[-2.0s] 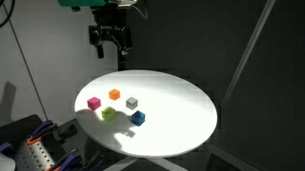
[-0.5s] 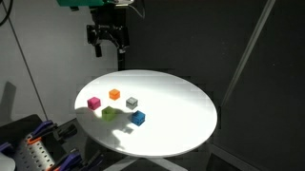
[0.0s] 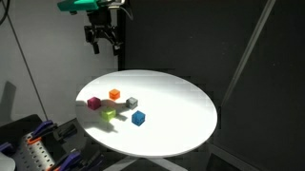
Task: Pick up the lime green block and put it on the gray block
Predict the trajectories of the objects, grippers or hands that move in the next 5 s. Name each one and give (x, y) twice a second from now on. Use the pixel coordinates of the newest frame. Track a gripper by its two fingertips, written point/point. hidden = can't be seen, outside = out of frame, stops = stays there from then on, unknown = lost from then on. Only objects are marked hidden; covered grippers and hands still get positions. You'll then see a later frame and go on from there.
gripper: (115, 56)/(98, 55) (115, 68)/(101, 65) (112, 80)/(100, 74) (112, 84)/(100, 78) (112, 85)/(100, 79) (113, 92)/(101, 86) (113, 99)/(102, 94) (113, 107)/(102, 101) (114, 111)/(103, 105) (115, 114)/(104, 107) (114, 114)/(107, 111)

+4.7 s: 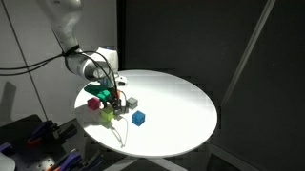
lime green block: (108, 114) (107, 111) (106, 108) (110, 102) (116, 96) (122, 96) (130, 97) stops
gripper: (115, 114)/(106, 109) (113, 114)/(106, 111) (111, 109)/(104, 106) (114, 99)/(107, 96) (120, 94)/(113, 91) (129, 95)/(123, 93) (135, 96)/(128, 93) stops

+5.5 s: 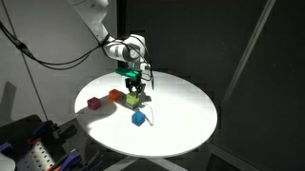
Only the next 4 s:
gripper: (137, 98)/(131, 95) (139, 99)/(129, 95) (139, 97)/(128, 93) (135, 91)/(125, 87) (131, 84)/(121, 80) (123, 83)/(113, 79) (114, 84)/(104, 79) (113, 74)/(102, 69) (110, 65)/(99, 61)

